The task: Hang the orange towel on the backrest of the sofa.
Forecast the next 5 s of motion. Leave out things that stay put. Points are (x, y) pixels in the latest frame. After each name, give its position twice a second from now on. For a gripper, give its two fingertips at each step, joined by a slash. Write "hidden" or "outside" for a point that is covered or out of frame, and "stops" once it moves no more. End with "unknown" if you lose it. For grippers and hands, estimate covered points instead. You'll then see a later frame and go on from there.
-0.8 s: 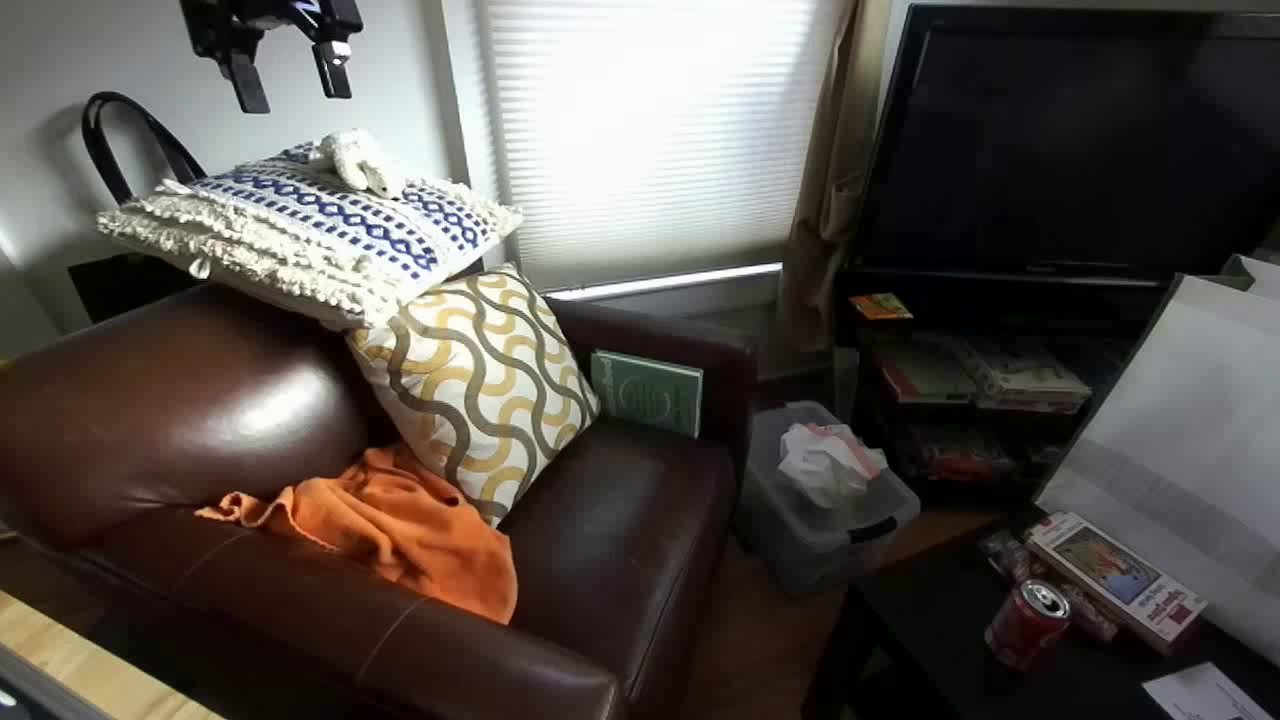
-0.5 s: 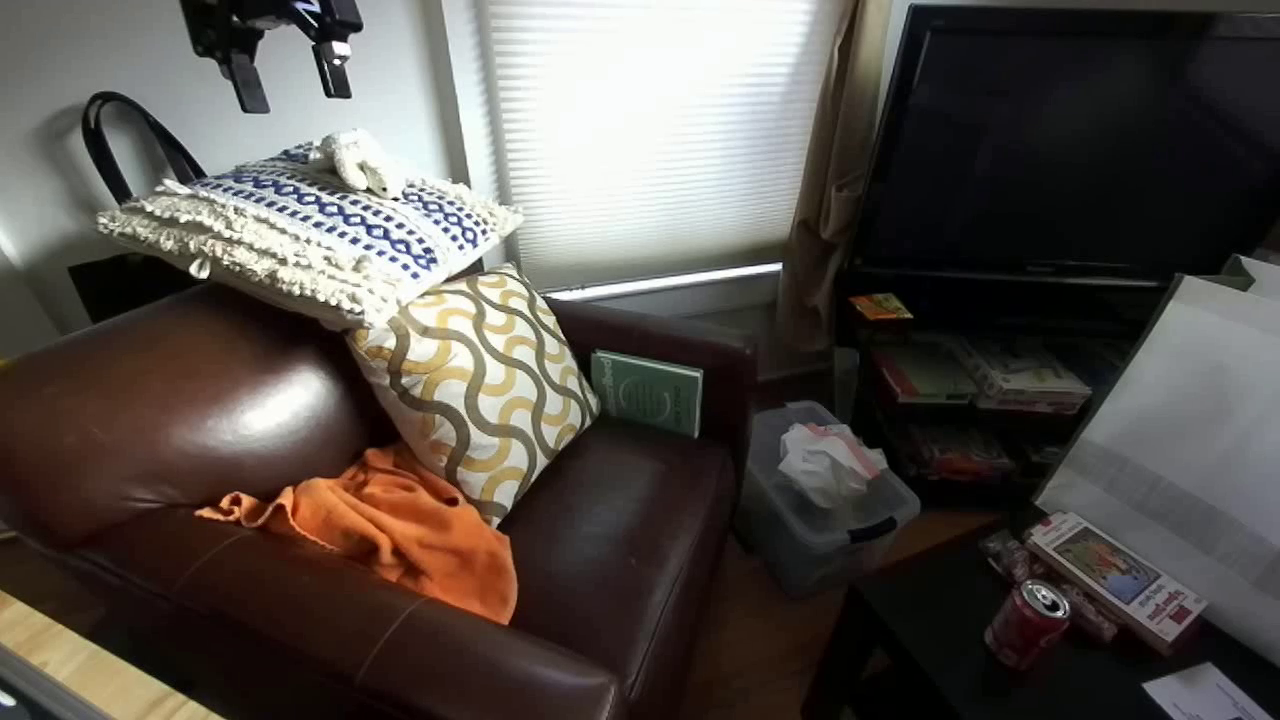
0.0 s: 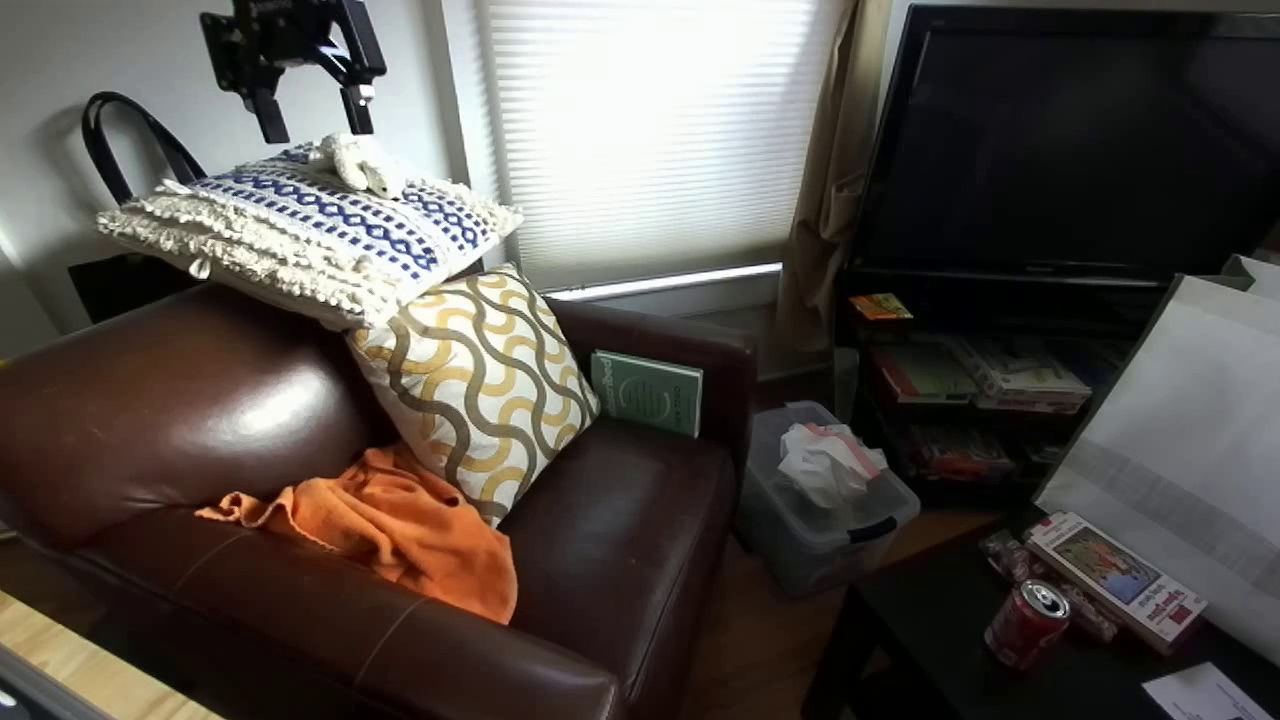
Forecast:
orange towel: (394, 530) (394, 530) (394, 530) (394, 530) (394, 530) (394, 530) (397, 532) (398, 533) (398, 534) (383, 520) (340, 485)
gripper: (368, 142)/(289, 150) (376, 298)/(302, 282) (361, 353)/(291, 329) (336, 436)/(267, 410) (352, 515)/(285, 497) (396, 523)/(327, 524) (404, 506)/(336, 516) (413, 516)/(373, 522) (383, 519)/(374, 520) (328, 507)/(320, 508) (267, 403)/(258, 405)

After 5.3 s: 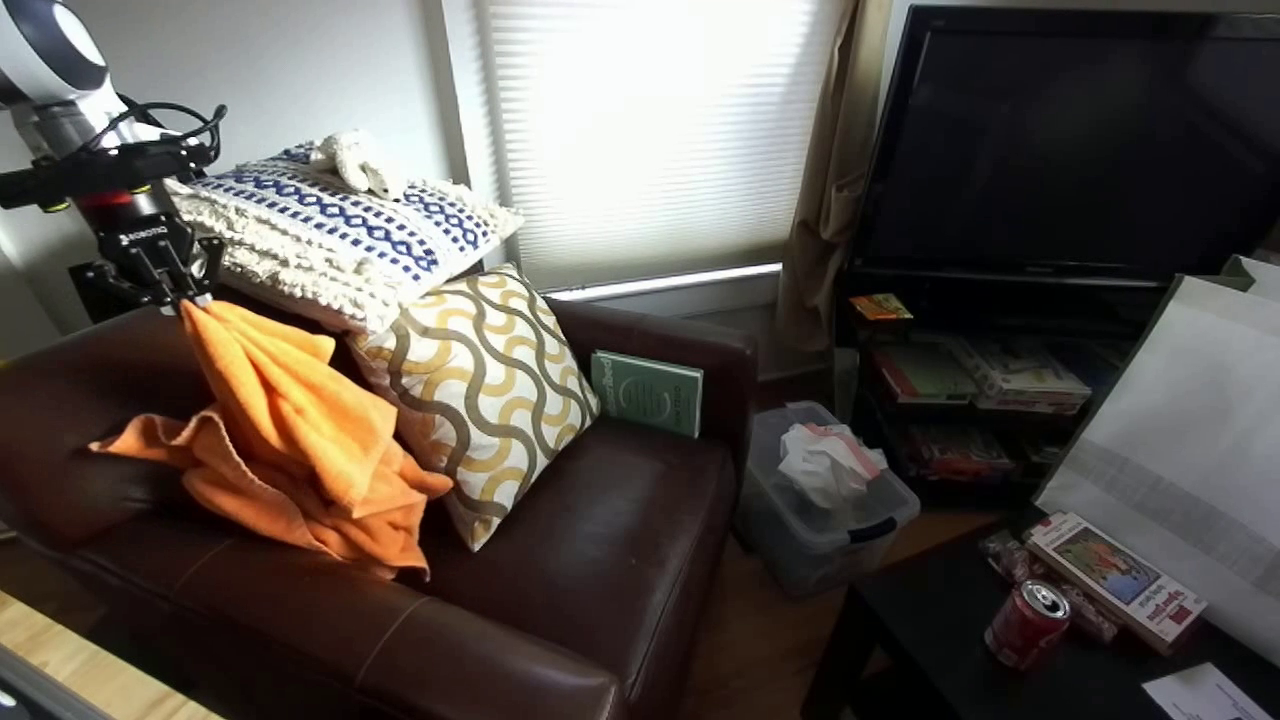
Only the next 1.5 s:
orange towel: (298, 450) (295, 432) (266, 365) (216, 338)
gripper: (212, 329)/(202, 332) (226, 295)/(218, 299) (153, 176)/(145, 180) (84, 116)/(78, 120)

